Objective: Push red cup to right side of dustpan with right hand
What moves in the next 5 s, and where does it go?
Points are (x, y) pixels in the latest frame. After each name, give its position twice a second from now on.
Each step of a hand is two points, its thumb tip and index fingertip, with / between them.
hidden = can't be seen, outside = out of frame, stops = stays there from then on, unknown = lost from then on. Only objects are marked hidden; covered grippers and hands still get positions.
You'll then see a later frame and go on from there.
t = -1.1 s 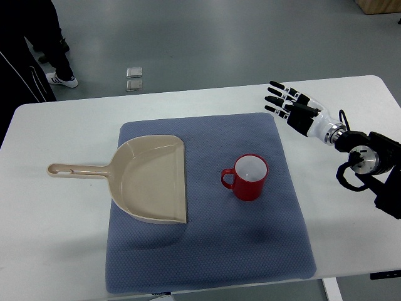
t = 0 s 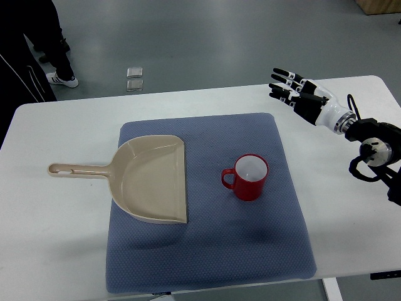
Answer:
red cup: (247, 177) (247, 177) (247, 177) (247, 177) (247, 177) (247, 177) (247, 177) (247, 177) (245, 179) (236, 182) (223, 187)
right robot hand: (273, 92)/(273, 70) (281, 107)/(276, 77) (288, 133)/(275, 99) (291, 158)/(274, 123) (281, 179)/(263, 144) (270, 179)/(253, 145) (258, 182)/(244, 149) (251, 187)/(238, 154) (244, 189)/(232, 155) (234, 191)/(222, 157) (221, 195)/(210, 159)

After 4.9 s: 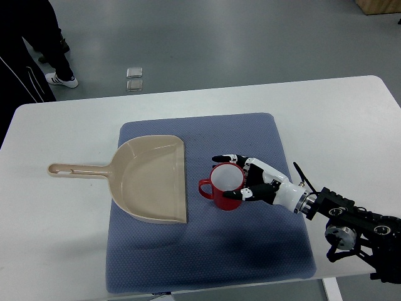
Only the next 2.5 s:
red cup: (225, 186) (214, 190) (205, 196) stops
right robot hand: (222, 194)/(212, 159) (213, 198)/(202, 161) (205, 204)/(194, 166) (203, 206)/(192, 167) (216, 195)/(203, 157) (248, 150)/(238, 115)

